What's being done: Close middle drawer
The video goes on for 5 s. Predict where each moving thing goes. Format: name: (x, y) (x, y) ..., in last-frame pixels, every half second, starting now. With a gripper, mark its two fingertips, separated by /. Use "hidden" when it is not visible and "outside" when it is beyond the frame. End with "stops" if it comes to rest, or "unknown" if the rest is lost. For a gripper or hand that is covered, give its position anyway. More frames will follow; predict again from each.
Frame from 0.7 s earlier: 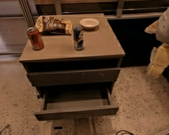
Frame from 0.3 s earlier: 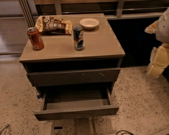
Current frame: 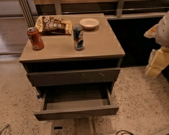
robot gripper: (144, 35)/(146, 75) (131, 65)/(132, 79) (124, 81)/(125, 86) (121, 91)/(122, 94) (117, 106)/(119, 108) (115, 109)/(115, 112) (111, 111)/(111, 114) (107, 113)/(107, 116) (101, 116)/(101, 119) (96, 118)/(96, 121) (95, 118)/(96, 121)

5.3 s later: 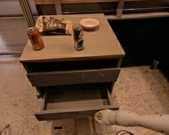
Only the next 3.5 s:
gray wooden drawer: (76, 103) (76, 102) (76, 99) (76, 97) (76, 94) (76, 92) stops
robot gripper: (95, 115)/(95, 118) (94, 111)/(94, 113) (93, 107)/(93, 109) (92, 103)/(92, 105) (91, 99)/(91, 101) (91, 98)/(91, 100) (91, 103)/(91, 105) (91, 108)/(91, 110)

